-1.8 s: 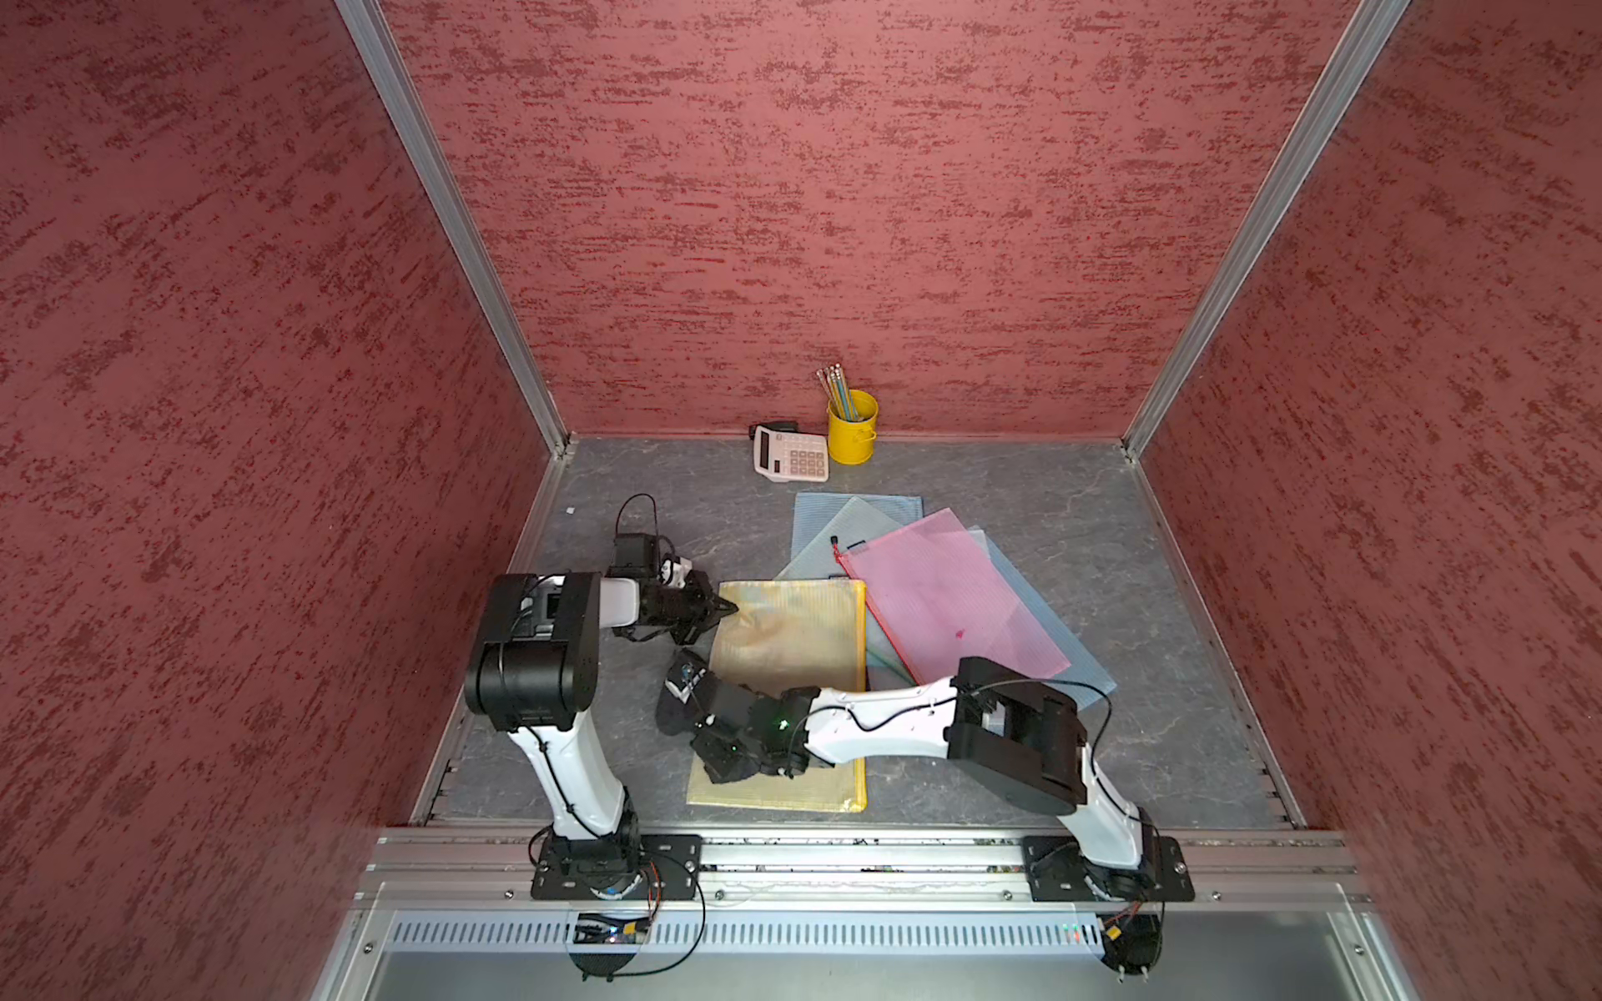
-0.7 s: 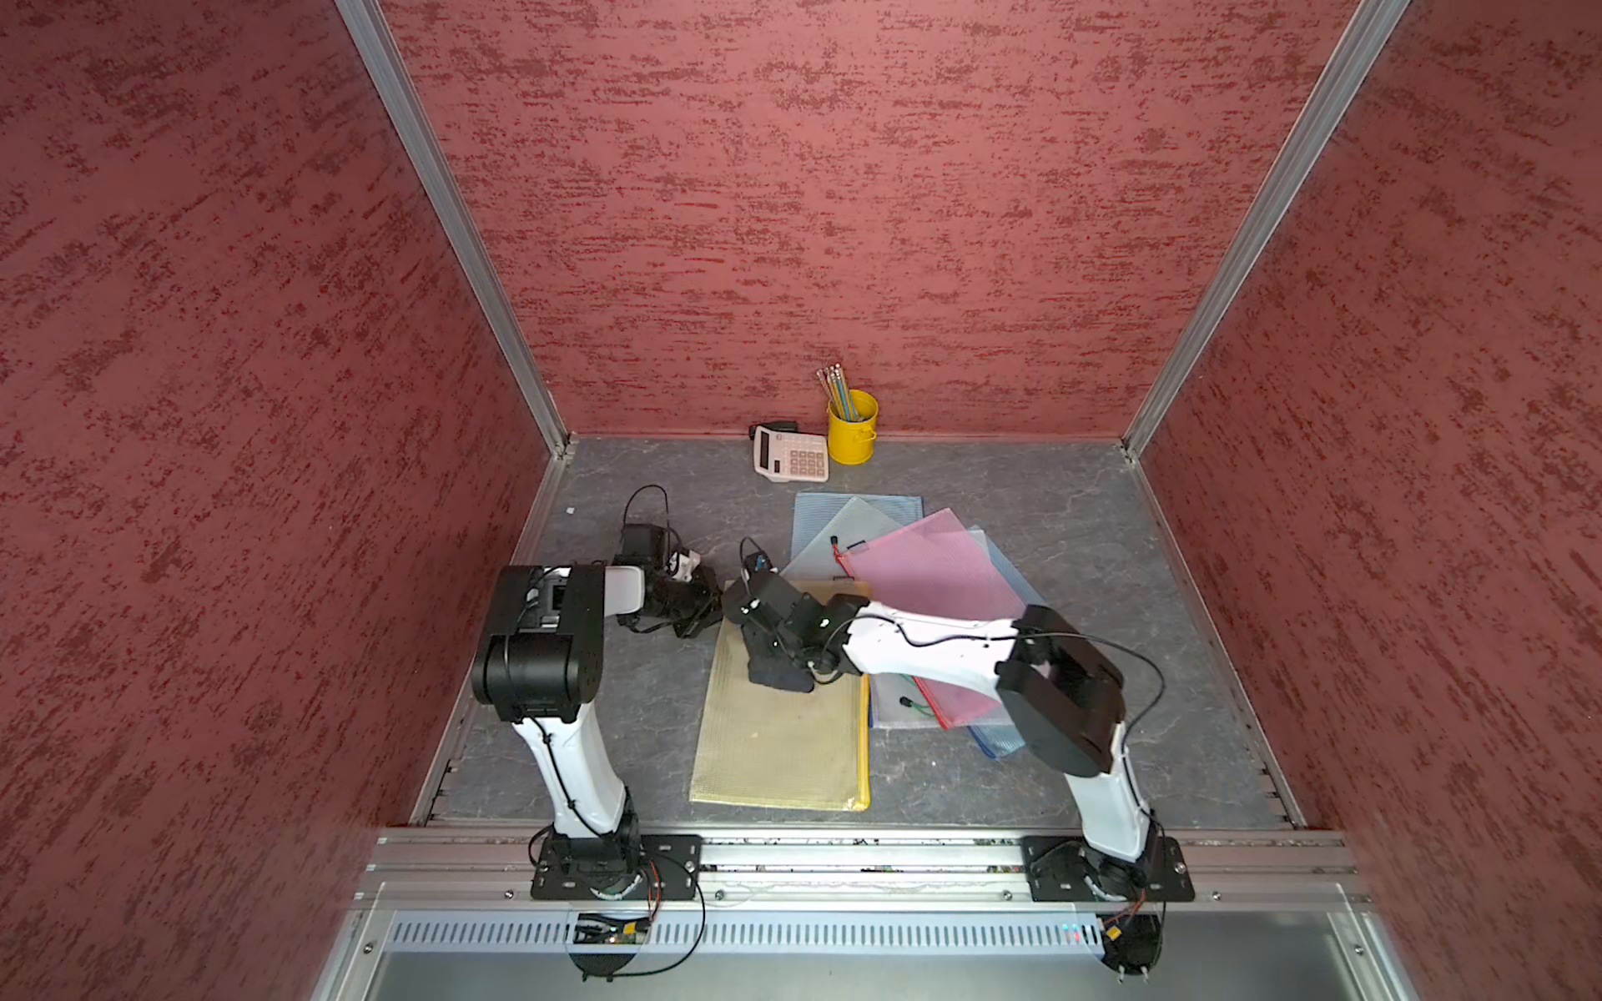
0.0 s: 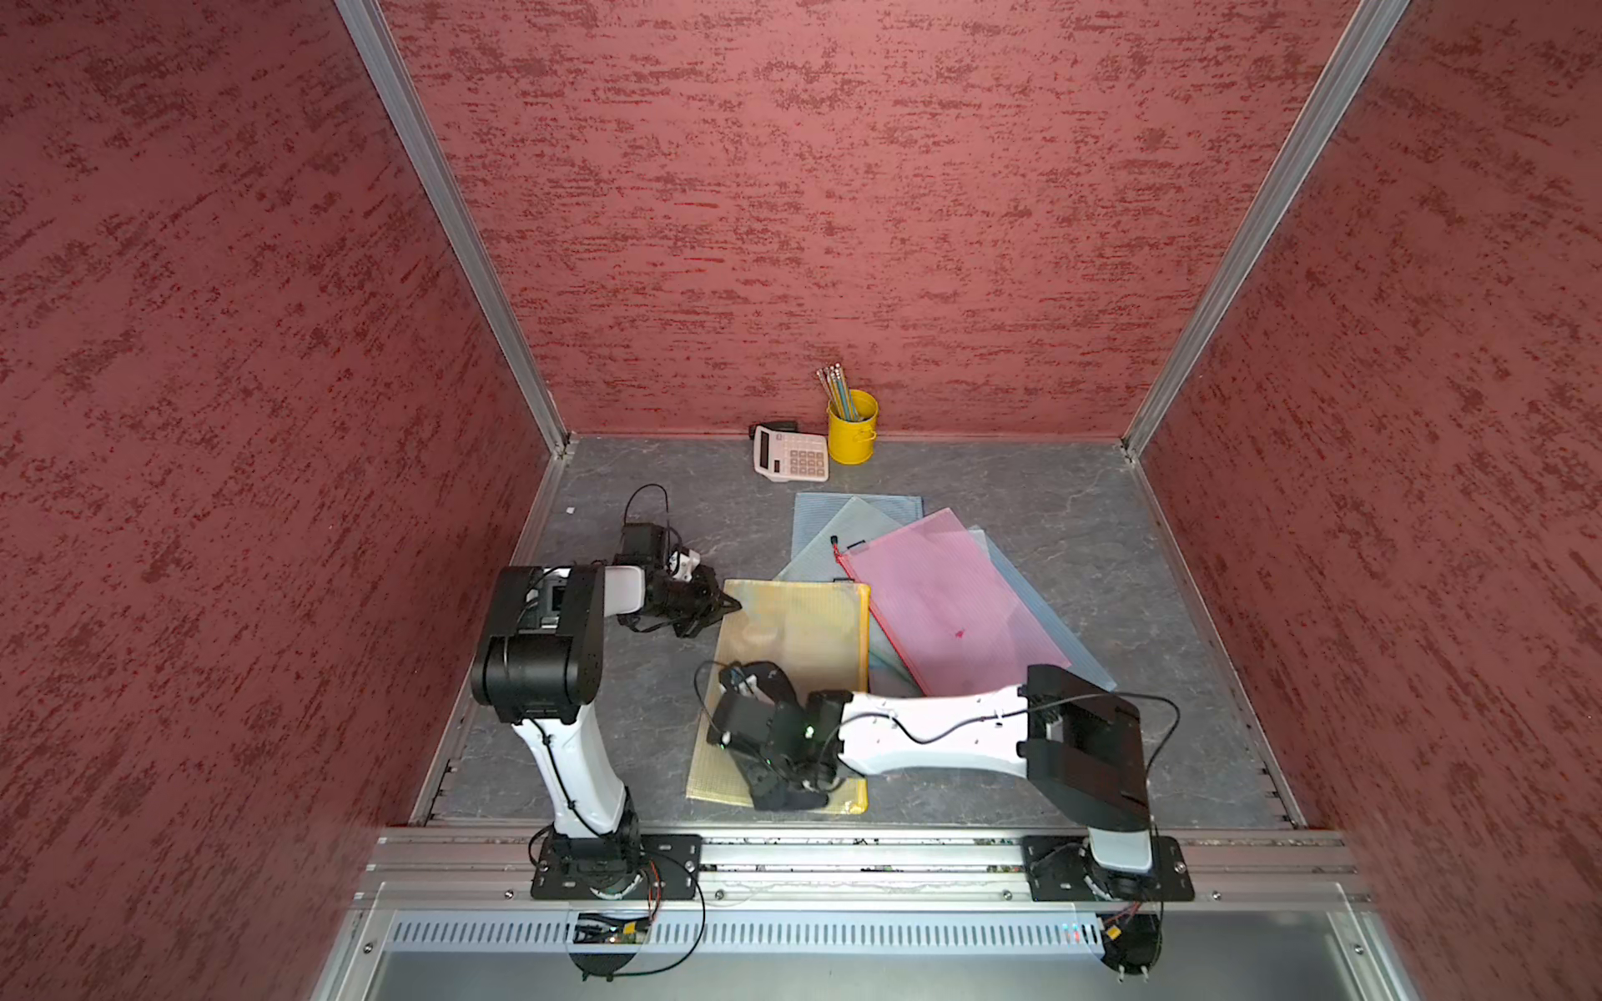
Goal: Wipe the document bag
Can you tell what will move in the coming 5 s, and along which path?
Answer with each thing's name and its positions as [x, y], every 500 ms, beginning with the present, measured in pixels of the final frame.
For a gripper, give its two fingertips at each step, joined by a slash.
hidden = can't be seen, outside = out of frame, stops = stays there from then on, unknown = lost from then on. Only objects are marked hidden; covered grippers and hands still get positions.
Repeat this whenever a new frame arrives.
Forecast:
yellow document bag: [786, 691] [777, 694] [775, 672] [746, 636] [696, 604] [655, 578] stops
dark grey cloth: [773, 733] [720, 705] [728, 693] [804, 663] [895, 613] [978, 572] [1013, 572] [998, 597] [993, 605] [999, 568] [932, 598]
robot's left gripper: [739, 608]/[739, 607] [740, 608]/[741, 608] [730, 605]/[730, 605] [675, 551]/[676, 551] [637, 514]/[638, 514] [602, 493]/[639, 493] [798, 543]/[836, 532] [859, 599]/[895, 580] [884, 593]/[907, 579] [906, 571]/[907, 570] [857, 575]/[858, 575]
robot's right gripper: [755, 745]/[758, 742] [695, 681]/[698, 679] [714, 756]/[717, 753] [839, 562]/[842, 561] [934, 536]/[938, 535] [963, 544]/[967, 544] [1007, 540]/[1011, 541] [990, 574]/[994, 575] [981, 586]/[985, 586] [987, 581]/[991, 582] [894, 545]/[897, 544]

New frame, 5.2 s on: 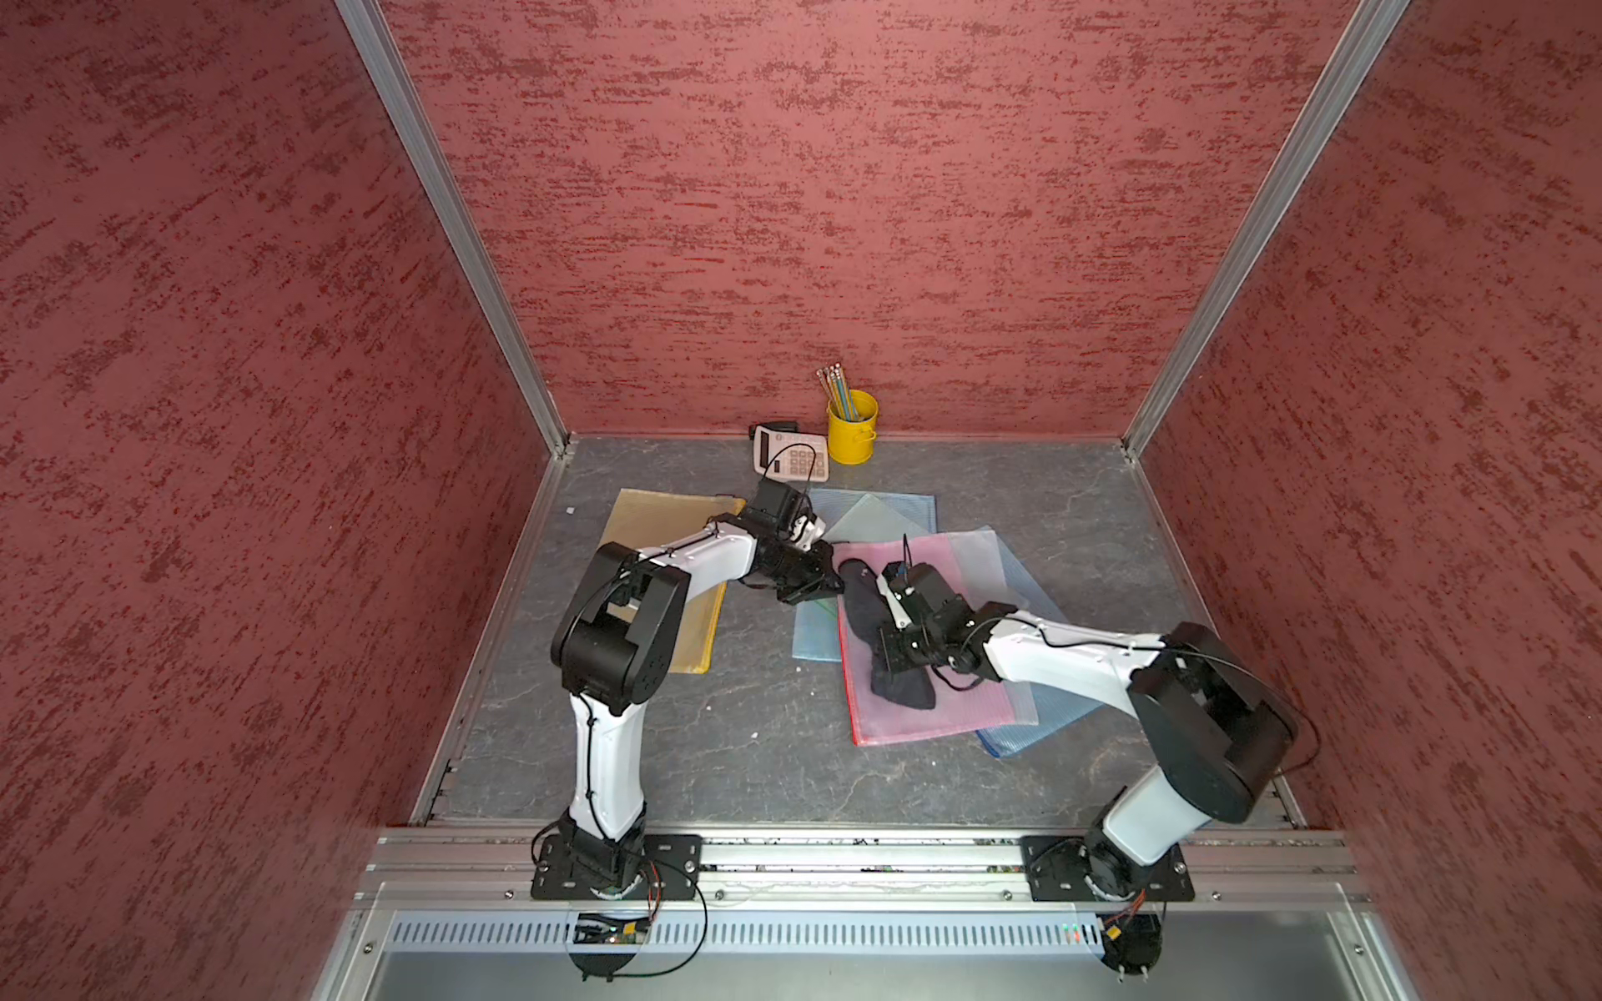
pink document bag: [919, 636] [906, 645] [896, 666] [888, 681] [886, 680] [883, 680] [878, 686] stops
dark grey cloth: [884, 636] [877, 629] [866, 593] [860, 651] [859, 703] [867, 701] [861, 703] [886, 724] [845, 660] [910, 691] [852, 625]
robot's left gripper: [845, 591]/[846, 590] [834, 600]/[835, 600] [836, 606]/[836, 606] [829, 625]/[830, 624] [819, 632]/[819, 631] stops
robot's right gripper: [878, 645]/[881, 645] [884, 677]/[887, 678] [851, 570]/[855, 569] [861, 654]/[864, 654] [864, 758]/[868, 758] [838, 650]/[842, 649] [869, 710]/[873, 710] [901, 684]/[905, 684] [833, 656]/[837, 656] [939, 667]/[943, 667] [839, 623]/[843, 623]

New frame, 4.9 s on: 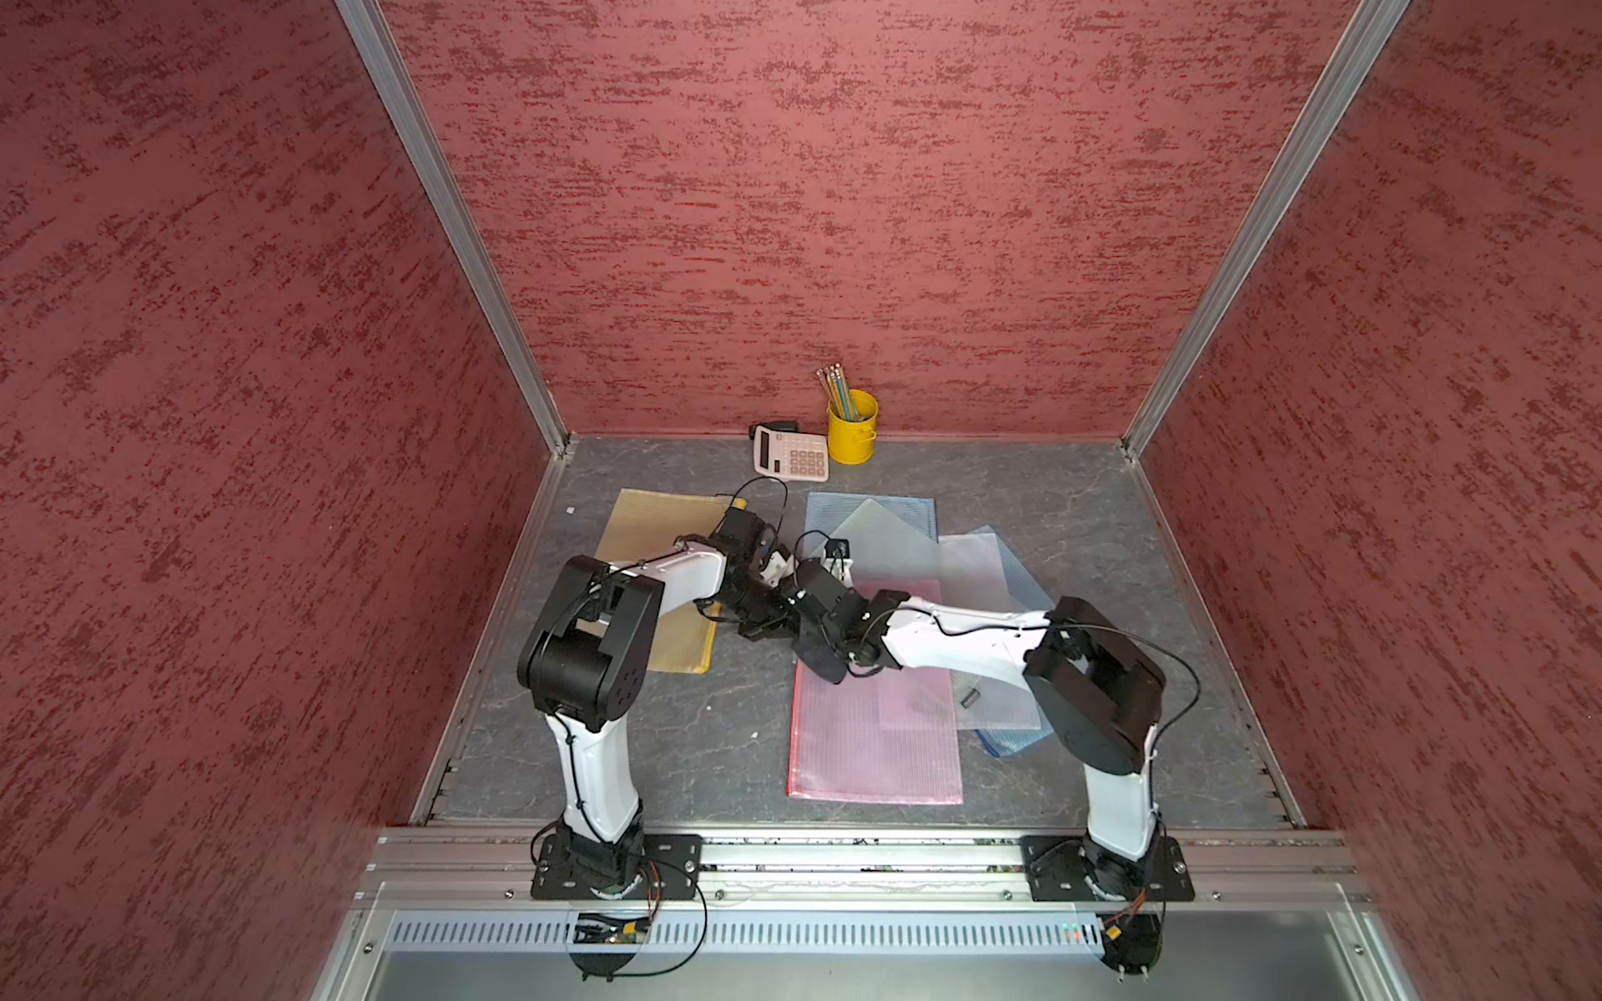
pink document bag: [874, 686] [844, 666] [751, 655] [742, 658] [790, 669] [816, 676] stops
dark grey cloth: [824, 631] [964, 603] [953, 598] [949, 586] [951, 571] [913, 576] [888, 619] stops
robot's left gripper: [810, 633]/[811, 633] [795, 597]/[796, 597] [705, 553]/[707, 553] [850, 624]/[851, 624] [853, 591]/[901, 585] [770, 580]/[812, 565] [774, 590]/[816, 578] [799, 604]/[832, 584] [809, 569]/[829, 543] [809, 574]/[822, 553] [821, 574]/[827, 570]
robot's right gripper: [821, 610]/[825, 610] [963, 579]/[967, 580] [945, 573]/[949, 573] [976, 579]/[981, 580] [982, 565]/[987, 566] [896, 561]/[900, 561] [883, 608]/[886, 608] stops

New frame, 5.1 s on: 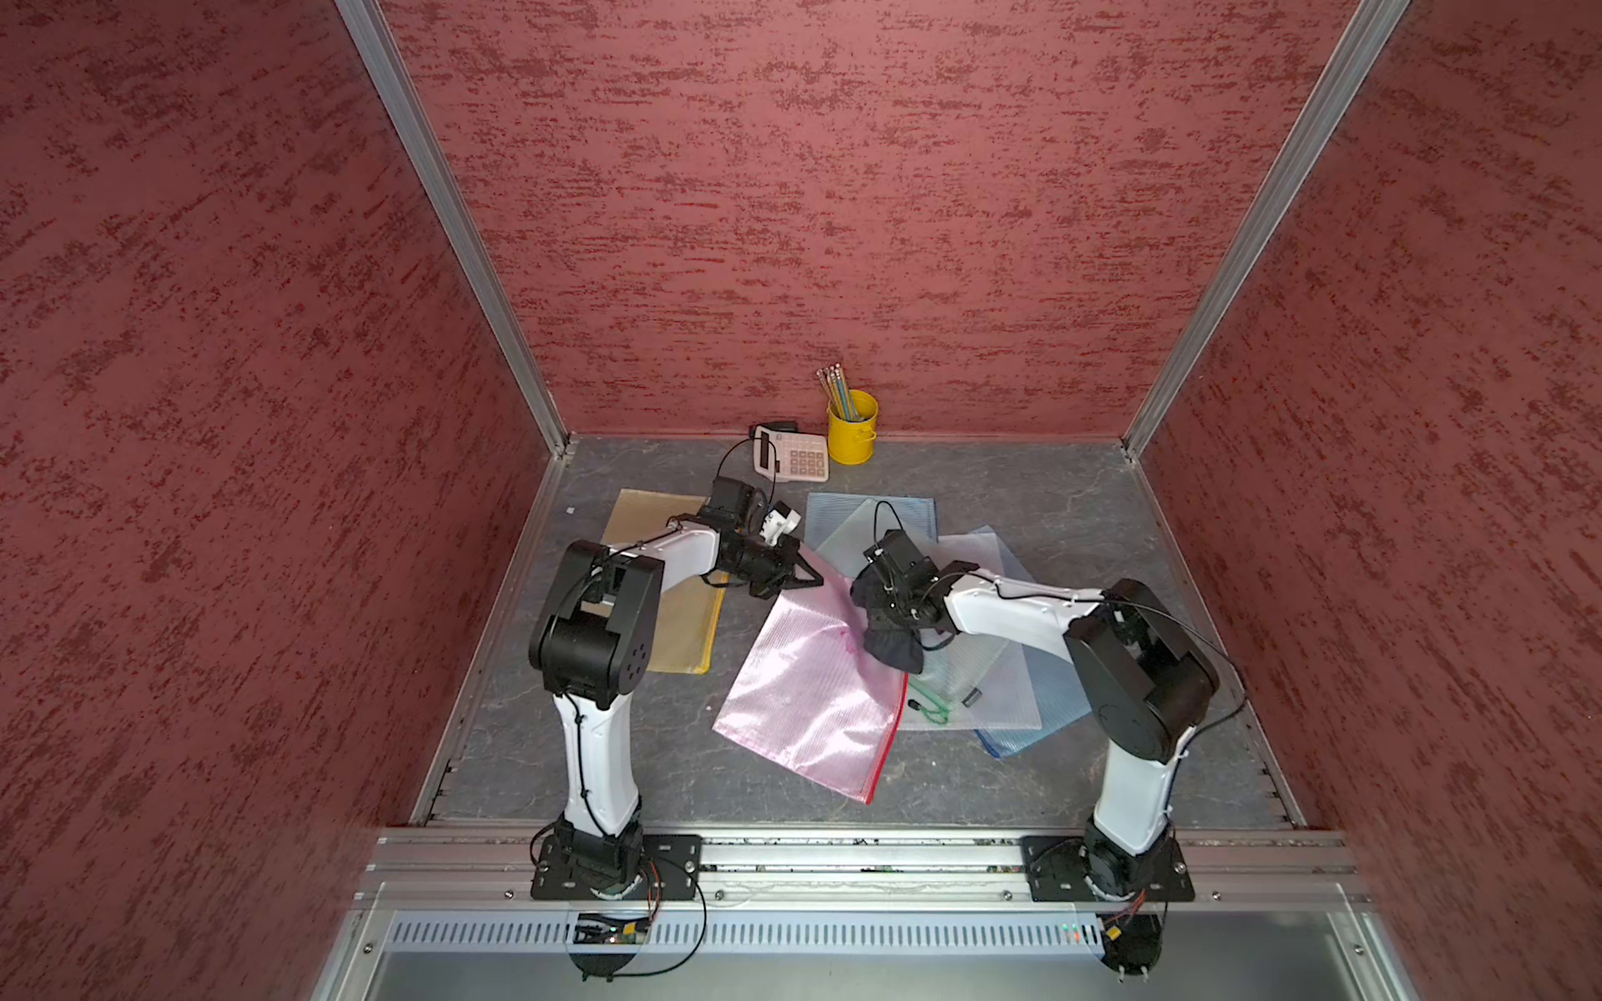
dark grey cloth: [889, 621] [843, 640] [818, 645] [817, 634] [817, 624] [825, 642] [829, 656] [825, 662] [843, 678] [795, 639] [802, 690]
robot's left gripper: [821, 582]/[822, 582] [812, 617]/[812, 616] [807, 616]/[808, 616] [802, 613]/[802, 613] [801, 622]/[802, 622] stops
robot's right gripper: [882, 609]/[885, 608] [820, 564]/[824, 564] [816, 660]/[820, 660] [871, 689]/[876, 689] [819, 620]/[823, 620] [869, 714]/[873, 714] [789, 629]/[793, 628] [830, 694]/[834, 694] [828, 630]/[832, 631] [794, 643]/[798, 642] [809, 769]/[814, 767]

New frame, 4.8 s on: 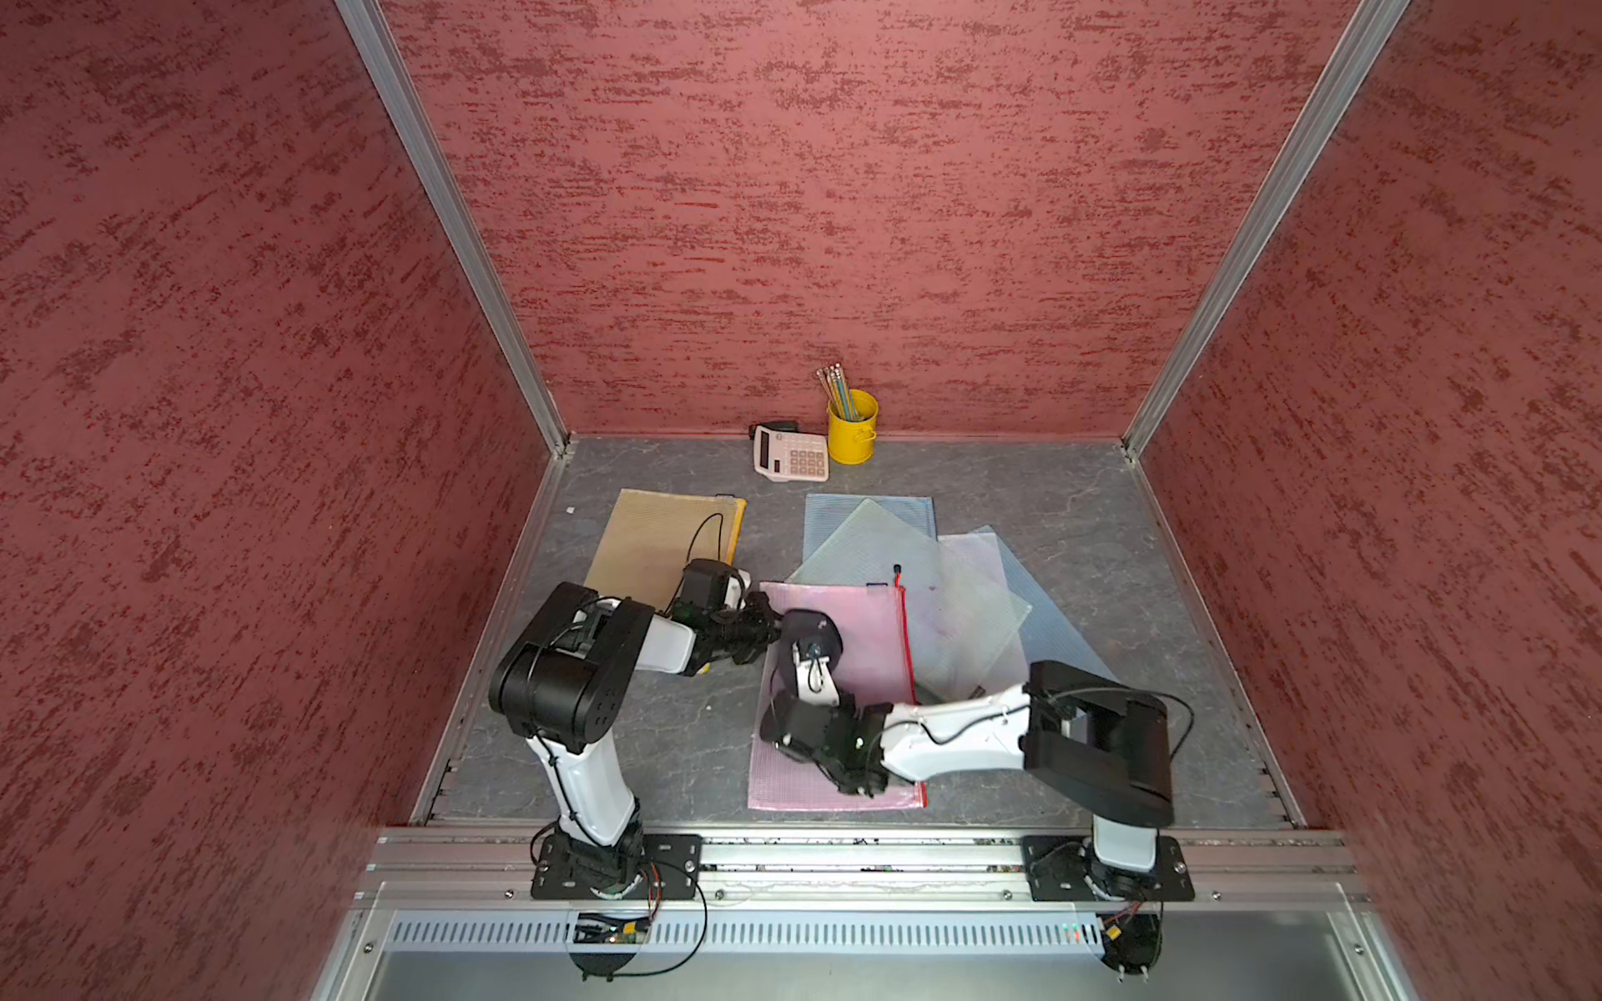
pink document bag: [836, 693] [836, 691] [833, 697] [832, 701] [828, 704] [824, 706] [824, 704] [824, 703] [824, 703] [824, 703] [778, 646]
dark grey cloth: [804, 681] [801, 701] [802, 627] [800, 620] [826, 631] [801, 683] [832, 710] [853, 714] [879, 748] [846, 631] [901, 538]
robot's left gripper: [794, 625]/[795, 624] [795, 622]/[796, 621] [795, 630]/[795, 629] [795, 632]/[795, 631] [797, 629]/[797, 628] [795, 627]/[795, 626] [794, 627]/[794, 627] [794, 627]/[795, 626] [795, 627]/[795, 627] [793, 629]/[794, 628] [764, 557]/[765, 557]
robot's right gripper: [796, 706]/[800, 705] [801, 682]/[805, 681] [829, 647]/[833, 647] [833, 592]/[837, 593] [869, 630]/[873, 631] [795, 665]/[799, 664] [825, 797]/[830, 796] [854, 667]/[858, 667] [887, 762]/[892, 761] [849, 605]/[853, 605] [909, 516]/[913, 516]

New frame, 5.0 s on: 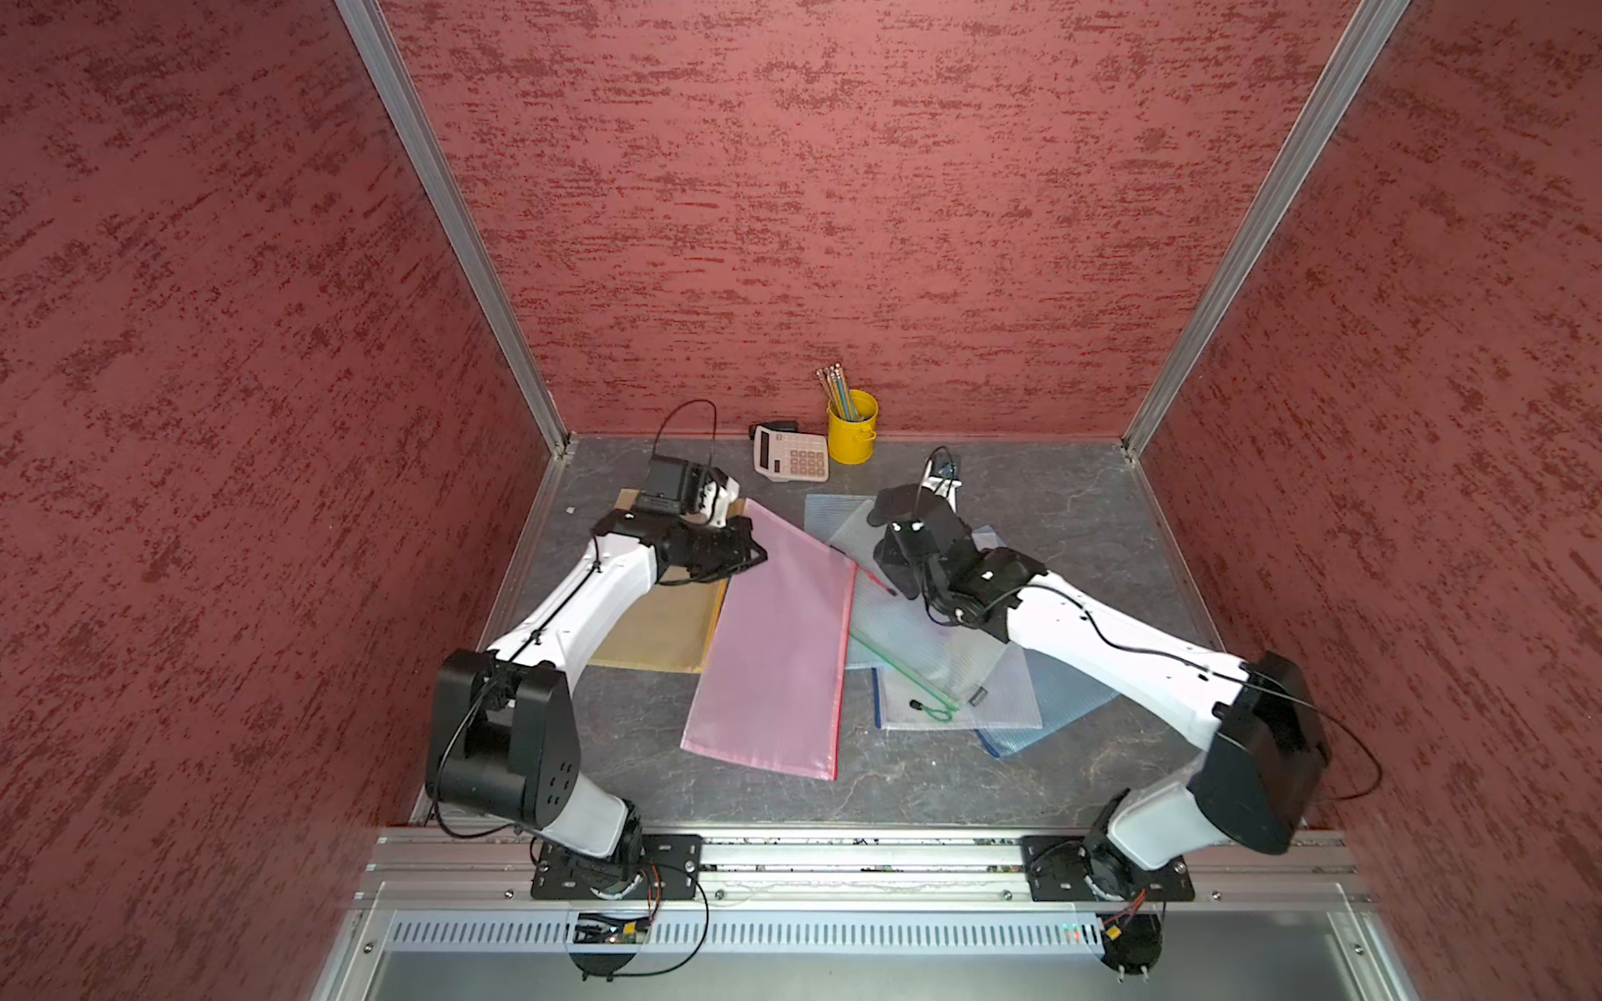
pink document bag: [778, 646] [711, 628] [675, 606] [661, 598] stops
clear document bag with green zipper: [904, 603] [904, 603] [904, 603] [904, 603] [904, 603] [905, 603] [922, 597] [935, 592] [934, 604] [905, 641] [901, 651]
light blue document bag: [869, 581] [869, 581] [869, 581] [869, 581] [869, 581] [869, 581] [887, 572] [899, 566] stops
dark grey cloth: [901, 538] [956, 573] [990, 578] [993, 578] [978, 578] [969, 592] [970, 604] [980, 584] [976, 527] [864, 657] [854, 681]
robot's left gripper: [764, 558]/[765, 557] [682, 549]/[683, 549] [650, 531]/[651, 531] [623, 510]/[668, 497] [791, 598]/[832, 577] [833, 638]/[872, 611] [864, 624]/[890, 600] [880, 603]/[881, 603] [868, 572]/[869, 572] [833, 620]/[834, 619] [827, 627]/[828, 627]
robot's right gripper: [909, 516]/[913, 516] [958, 550]/[962, 551] [992, 557]/[996, 557] [998, 554]/[1002, 555] [982, 546]/[986, 546] [969, 577]/[973, 578] [963, 588]/[966, 588] [969, 584]/[973, 584] [963, 489]/[967, 489] [866, 661]/[870, 661] [853, 740]/[857, 740]

